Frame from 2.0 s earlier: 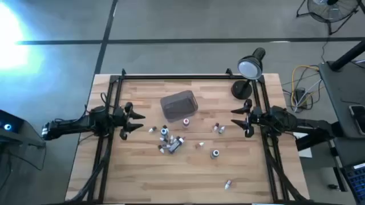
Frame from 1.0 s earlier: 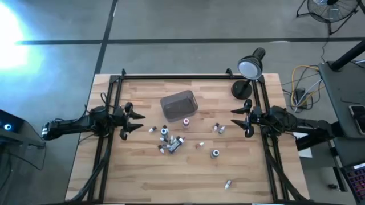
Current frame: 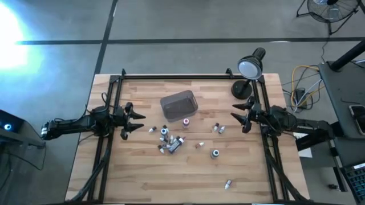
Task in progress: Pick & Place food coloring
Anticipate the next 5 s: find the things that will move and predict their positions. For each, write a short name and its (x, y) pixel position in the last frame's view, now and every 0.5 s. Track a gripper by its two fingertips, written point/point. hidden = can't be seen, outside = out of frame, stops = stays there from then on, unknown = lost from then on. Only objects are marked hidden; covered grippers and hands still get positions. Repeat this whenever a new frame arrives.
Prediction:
large dark bottle with white cap: (214, 154) (214, 154) (214, 154) (214, 154) (214, 154) (214, 154) (214, 154) (214, 154) (214, 154) (214, 154) (203, 130)
robot's left gripper: (146, 119)/(145, 124) (146, 119)/(145, 124) (143, 115)/(141, 118) stops
robot's right gripper: (230, 114)/(232, 106) (232, 106)/(234, 101) (239, 101)/(235, 100) (219, 133)/(221, 131) (225, 146)/(229, 140) (223, 157)/(226, 149) (217, 158)/(221, 150) (215, 157)/(218, 148) (213, 158)/(216, 150) (216, 156)/(217, 151) (208, 132)/(210, 128)

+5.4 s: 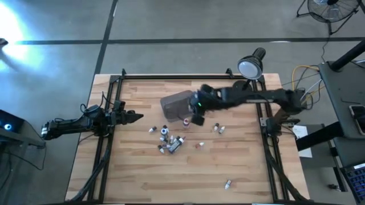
robot's right gripper: (192, 108)/(193, 104) (186, 108)/(187, 104) (187, 110)/(189, 104) (190, 127)/(190, 119) (187, 125)/(188, 117) (186, 125)/(186, 118) (184, 126)/(184, 119) (185, 127)/(186, 120) (184, 124)/(185, 120) (183, 96)/(185, 93) (185, 99)/(188, 94)

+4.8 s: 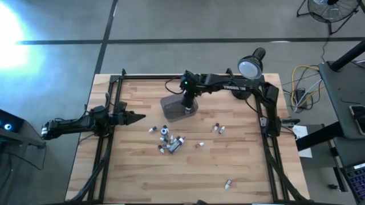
large red food coloring bottle: hidden (176, 104) (176, 104) (176, 104) (176, 104) hidden hidden hidden (160, 86) (176, 85) (187, 89)
robot's right gripper: (185, 96)/(187, 92) (189, 99)/(192, 90) (175, 103)/(176, 93) (169, 108)/(169, 100) (169, 108)/(168, 101) (174, 112)/(173, 105) (173, 111)/(172, 106) (164, 99)/(165, 95) (152, 89)/(154, 85) (175, 85)/(179, 83) (183, 90)/(187, 88)

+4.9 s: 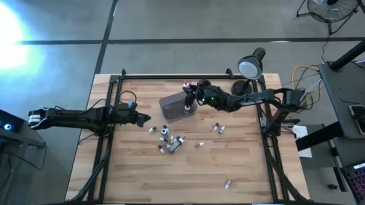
large red food coloring bottle: (187, 89) (186, 92) (185, 95) (186, 100) stops
robot's left gripper: (148, 115)/(150, 116) (148, 116)/(150, 117) (149, 116)/(151, 117) (149, 116)/(151, 117) (149, 116)/(151, 117) (149, 123)/(151, 124) (149, 123)/(152, 126) (152, 128)/(154, 131) (153, 129)/(154, 131) (164, 116)/(165, 116) (178, 96)/(181, 98)
robot's right gripper: (183, 88)/(187, 86) (181, 92)/(184, 90) (181, 94)/(185, 92) (183, 96)/(188, 93) (184, 92)/(188, 88) (196, 108)/(200, 103) (202, 121)/(207, 116) (203, 125)/(208, 120) (203, 123)/(208, 119) (208, 113)/(213, 108) (215, 113)/(219, 107)

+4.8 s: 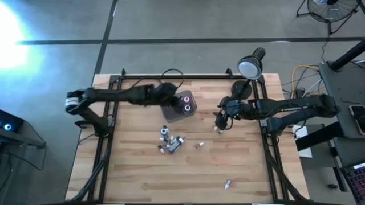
small dark red dropper bottle: (216, 127) (216, 127) hidden hidden hidden hidden (193, 113) (177, 115) (171, 116) stops
robot's left gripper: (179, 98)/(180, 99) (169, 97)/(174, 101) (152, 133)/(154, 140) (142, 136)/(145, 142) (144, 133)/(147, 138) (147, 129)/(151, 133) (147, 124)/(152, 128) (147, 124)/(152, 128) (148, 124)/(151, 129) (147, 128)/(151, 133) (148, 124)/(152, 129)
robot's right gripper: (213, 113)/(217, 107) (215, 116)/(218, 109) (210, 136)/(211, 129) (216, 131)/(213, 124) (218, 132)/(214, 126) (217, 127)/(215, 124) (199, 122)/(199, 119) (174, 101)/(176, 96) (214, 114)/(221, 109) (222, 125)/(230, 124) (224, 125)/(231, 124)

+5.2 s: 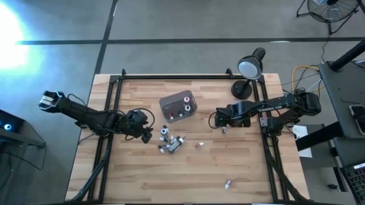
small gray-labeled dropper bottle: (224, 129) (224, 129) (224, 129) hidden hidden hidden (173, 103) stops
robot's right gripper: (224, 125)/(232, 125) (222, 126)/(229, 127) (222, 128)/(227, 128) (223, 127)/(226, 128) (190, 111)/(191, 111) (177, 105)/(182, 99) (216, 145)/(217, 136) (233, 186)/(226, 177) (231, 190)/(225, 182) (228, 186)/(225, 182) (212, 161)/(212, 157)

